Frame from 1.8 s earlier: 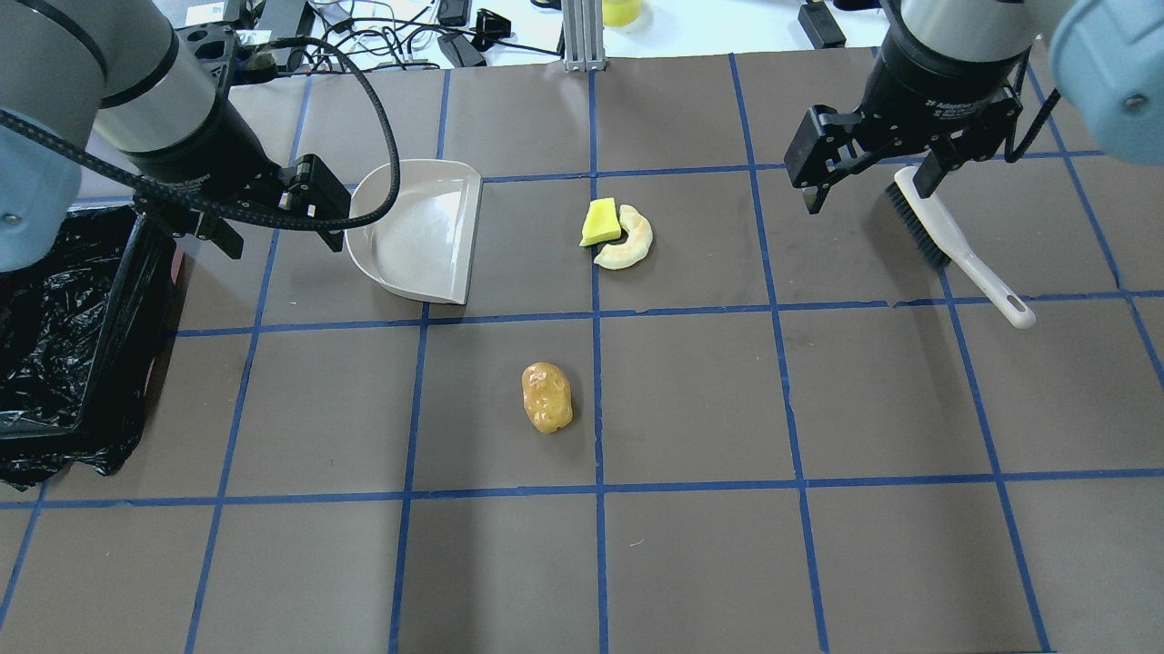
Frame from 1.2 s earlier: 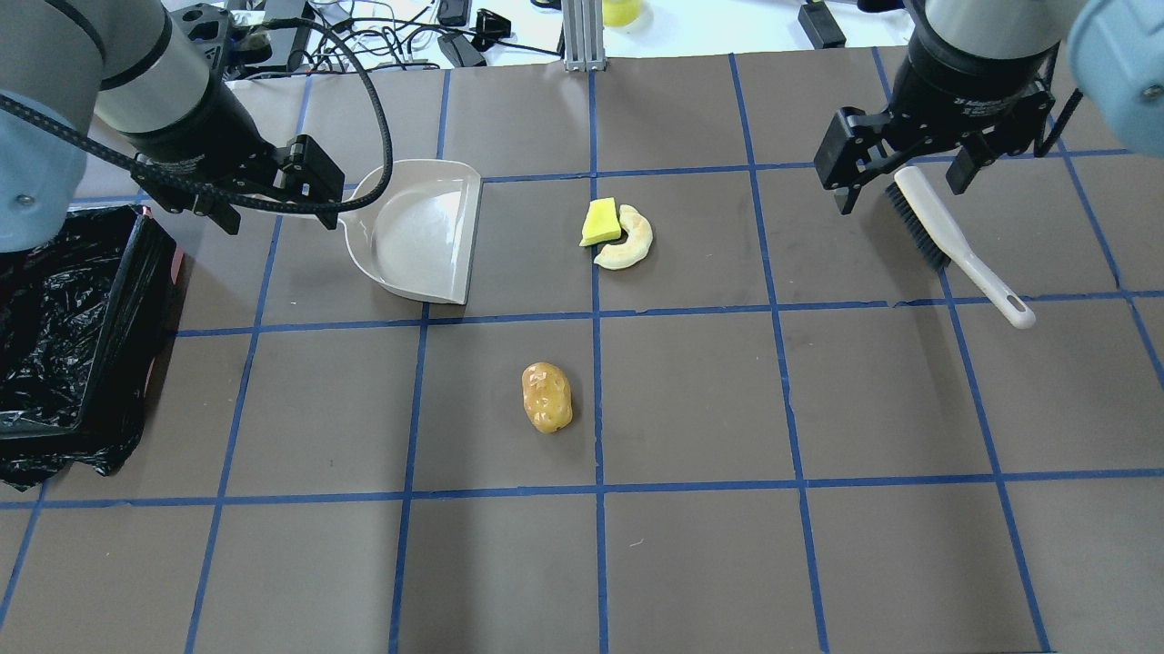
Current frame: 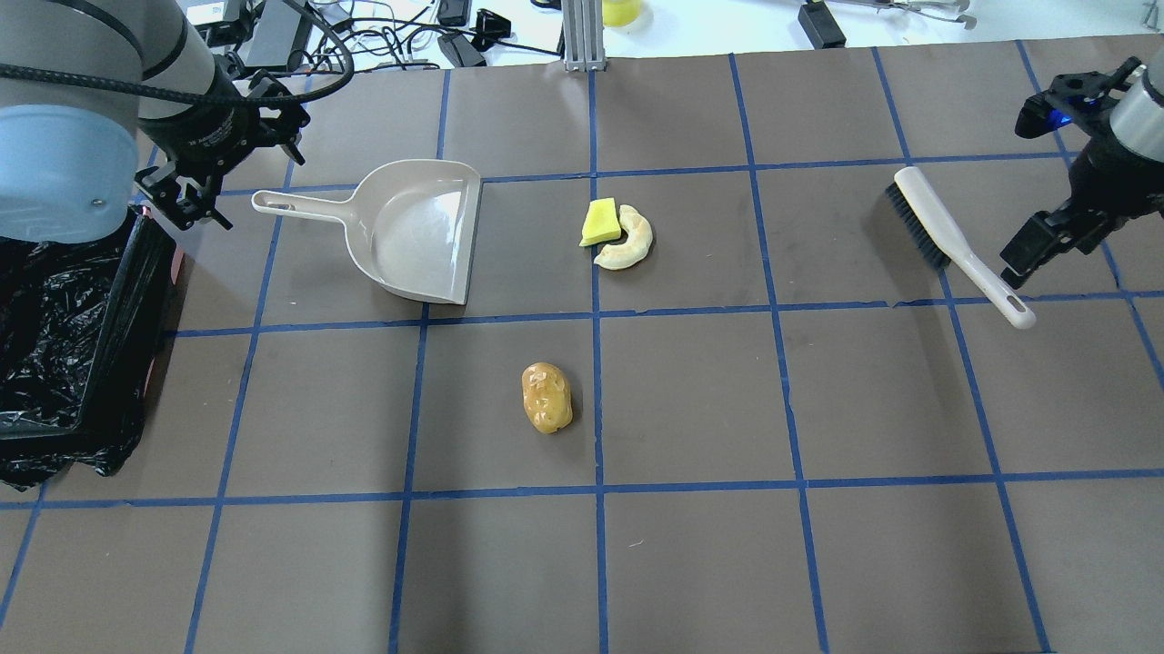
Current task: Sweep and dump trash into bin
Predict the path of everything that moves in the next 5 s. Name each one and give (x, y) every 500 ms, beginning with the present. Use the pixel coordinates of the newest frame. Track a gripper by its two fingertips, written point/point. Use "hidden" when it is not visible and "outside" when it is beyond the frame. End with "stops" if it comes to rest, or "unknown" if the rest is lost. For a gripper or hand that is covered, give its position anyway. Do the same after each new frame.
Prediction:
white brush with black bristles: (953, 240) (953, 240) (953, 240) (953, 240) (952, 241) (943, 244) (945, 238) (901, 249) (830, 272) (737, 300) (674, 297)
robot's left gripper: (229, 222)/(295, 164) (264, 195)/(308, 133) (271, 196)/(301, 136) (281, 213)/(299, 155) (296, 229)/(308, 174) (300, 226)/(312, 172) (303, 232)/(314, 179) (294, 232)/(302, 186) (296, 219)/(299, 200) (298, 210)/(302, 191) (311, 208)/(314, 188)
robot's right gripper: (1009, 278)/(1076, 247) (993, 276)/(1048, 244) (973, 306)/(1023, 276) (976, 311)/(1020, 284) (980, 309)/(1012, 290) (988, 305)/(1004, 296) (992, 297)/(1010, 290) (938, 302)/(959, 298) (843, 321)/(865, 320) (719, 367)/(742, 369) (657, 363)/(679, 366)

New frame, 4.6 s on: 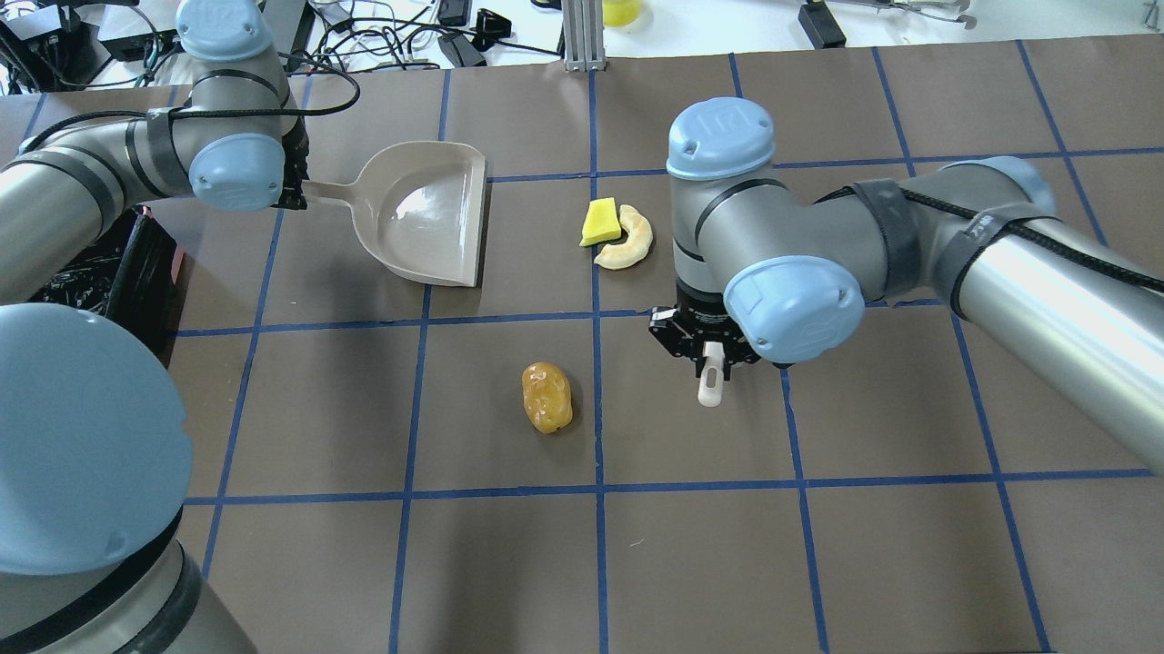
beige dustpan: (402, 211) (414, 213) (418, 216) (418, 215) (418, 214) (418, 214) (418, 214) (419, 213) (415, 235) (407, 278) (404, 321)
white brush with black bristles: (717, 305) (669, 295) (626, 275) (598, 266) (554, 253) (494, 238) (509, 226) (591, 241) (651, 329) (656, 420) (634, 471)
yellow and green sponge piece: (600, 222) (600, 222) hidden hidden (496, 238) (430, 252) (418, 246) (422, 249) (417, 273) (409, 317) (406, 361)
pale curved fruit slice: (628, 240) (628, 240) hidden hidden hidden (447, 230) (427, 229) (431, 230) (426, 253) (419, 296) (416, 337)
robot's left gripper: (299, 209)/(303, 189) (311, 209)/(314, 189) (317, 214)/(320, 194) (316, 212)/(319, 193) (317, 210)/(320, 191) (317, 209)/(320, 190) (317, 209)/(320, 189) (316, 205)/(319, 186) (316, 229)/(320, 209) (298, 270)/(302, 250) (293, 324)/(298, 301)
robot's right gripper: (709, 370)/(732, 372) (653, 359)/(674, 363) (610, 341)/(630, 344) (595, 338)/(615, 340) (545, 321)/(564, 320) (478, 304)/(497, 301) (496, 295)/(516, 293) (585, 309)/(607, 307) (654, 400)/(677, 399) (647, 491)/(670, 492) (607, 540)/(631, 543)

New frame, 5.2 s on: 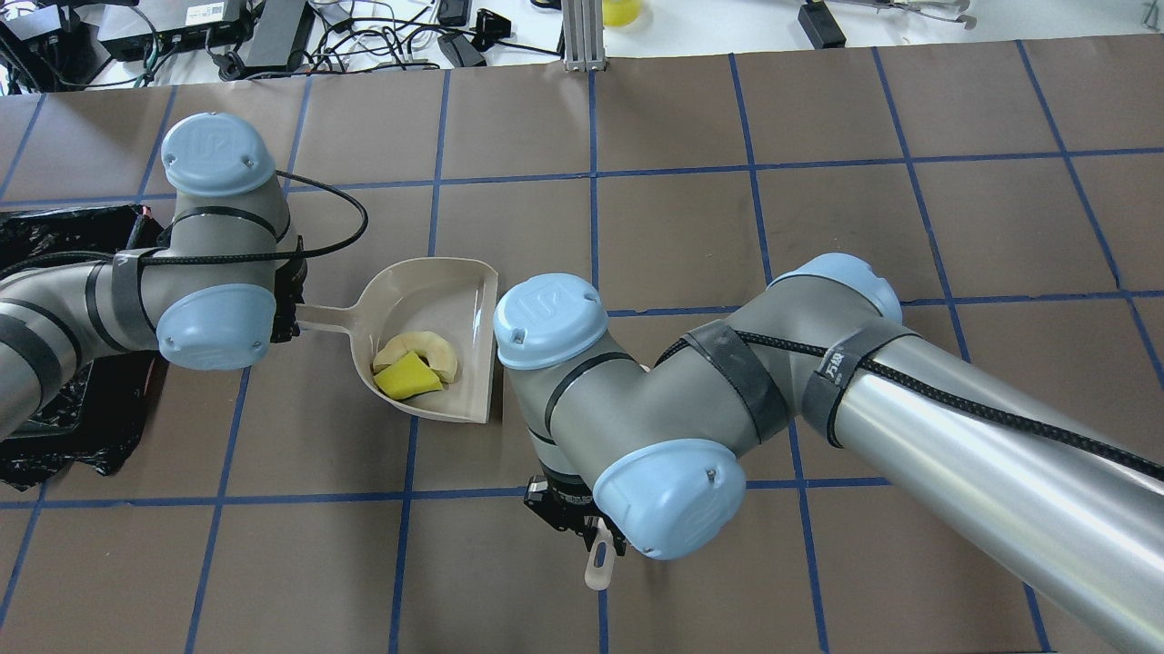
beige dustpan: (404, 336) (407, 364) (402, 365) (402, 364) (402, 360) (402, 348) (403, 318) (399, 286) (349, 238) (232, 238) (114, 261)
white brush with black bristles: (626, 480) (583, 476) (556, 461) (496, 425) (457, 401) (500, 366) (641, 287) (779, 213) (889, 178) (944, 186) (944, 203)
yellow and green sponge piece: (407, 376) (410, 405) (404, 407) (402, 405) hidden hidden hidden (417, 317) (371, 269) (246, 272) (124, 294)
pale curved fruit slice: (416, 351) (419, 380) (413, 381) (411, 380) hidden hidden hidden (403, 298) (357, 249) (236, 249) (119, 267)
golden brown potato: hidden hidden hidden hidden (433, 312) hidden hidden (412, 238) (364, 191) (253, 187) (145, 205)
robot's left gripper: (293, 344)/(298, 321) (294, 365)/(298, 343) (289, 368)/(293, 345) (290, 366)/(294, 343) (291, 363)/(294, 340) (290, 359)/(294, 336) (296, 350)/(299, 327) (289, 308)/(291, 285) (222, 262)/(224, 239) (111, 253)/(117, 229) outside/(4, 235)
robot's right gripper: (590, 548)/(614, 552) (561, 549)/(584, 554) (535, 531)/(557, 535) (474, 490)/(496, 492) (427, 469)/(448, 470) (467, 444)/(490, 443) (602, 355)/(626, 353) (786, 275)/(810, 274) (918, 237)/(941, 235) (969, 245)/(991, 242) (969, 264)/(990, 261)

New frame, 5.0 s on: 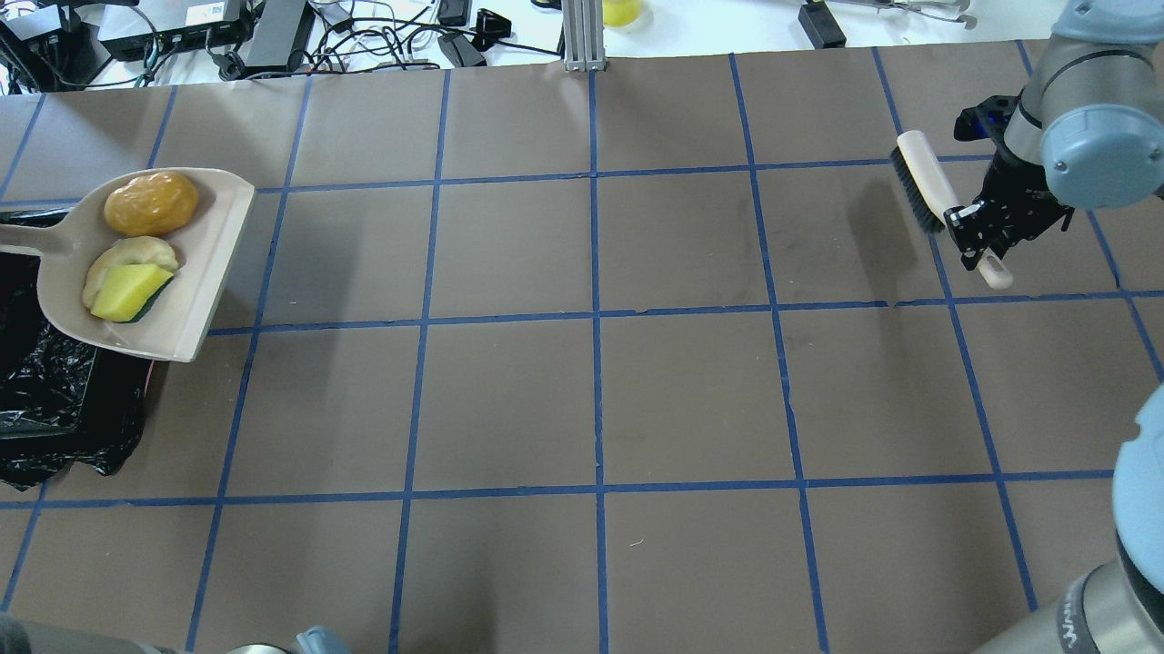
beige dustpan: (120, 260) (41, 284) (9, 286) (7, 278) (10, 268) (8, 268) (5, 260) (4, 248) (4, 236) (4, 225) (7, 221)
white brush with black bristles: (944, 202) (951, 221) (951, 228) stops
yellow and green sponge piece: (131, 292) (35, 316) hidden hidden hidden hidden hidden hidden hidden (29, 334) (29, 334)
pale curved fruit slice: (125, 265) (36, 283) (5, 287) hidden hidden hidden hidden hidden hidden (93, 325) (93, 325)
golden brown potato: (151, 203) (60, 227) (16, 227) (6, 233) (4, 241) (5, 253) (3, 249) (26, 275) (64, 322) (93, 359) (90, 358)
robot's left gripper: (1, 259)/(12, 234) outside outside outside outside outside outside outside outside outside outside
robot's right gripper: (969, 263)/(990, 259) (973, 282)/(993, 279) (973, 288)/(993, 285) (976, 289)/(999, 286) (968, 288)/(1014, 282) (965, 267)/(1036, 259) (967, 207)/(1050, 199) (905, 157)/(1006, 148) (842, 179)/(953, 171) (820, 169)/(927, 160) (817, 169)/(923, 160)

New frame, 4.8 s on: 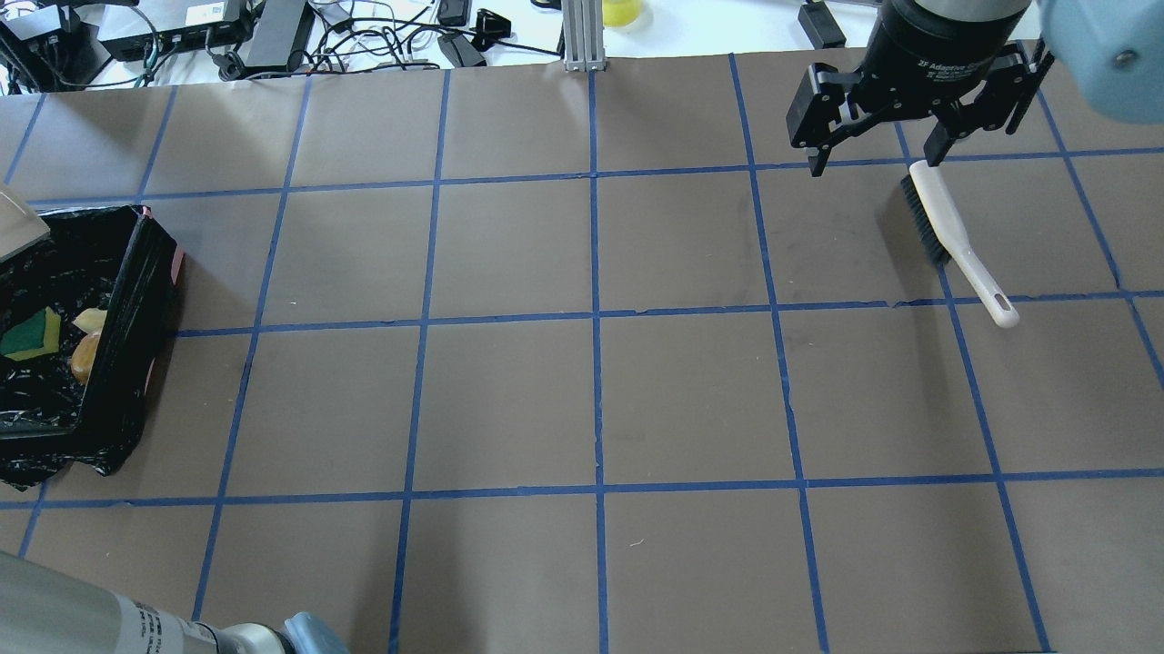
beige dustpan: (4, 225) (26, 211) (116, 192) (250, 200) (333, 203) (384, 209) (396, 211) stops
robot's left gripper: outside outside outside (137, 162)/(149, 139) (235, 192)/(241, 170) (280, 204)/(285, 185) (298, 210)/(301, 190) stops
robot's right gripper: (818, 168)/(924, 159) (821, 172)/(926, 163) (823, 178)/(930, 168) (822, 183)/(927, 173) (824, 183)/(930, 174) (827, 186)/(934, 176) (828, 187)/(935, 176) (829, 186)/(936, 176) (829, 186)/(936, 176) (819, 185)/(924, 177) (798, 181)/(900, 178)

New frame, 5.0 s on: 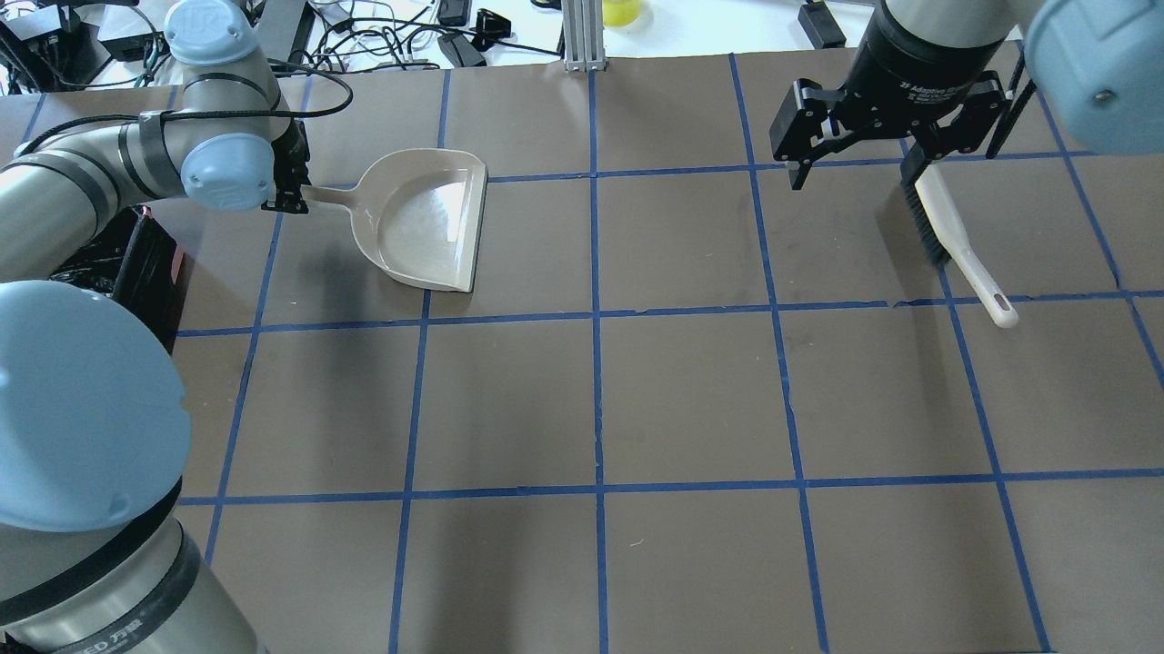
robot's left gripper: (302, 212)/(306, 194) (300, 212)/(304, 193) (303, 223)/(307, 202) (296, 223)/(303, 186) (288, 202)/(299, 159) (294, 181)/(313, 132) (277, 179)/(322, 129) (292, 177)/(358, 130) (310, 190)/(384, 149) (292, 206)/(377, 184) (257, 225)/(350, 213)

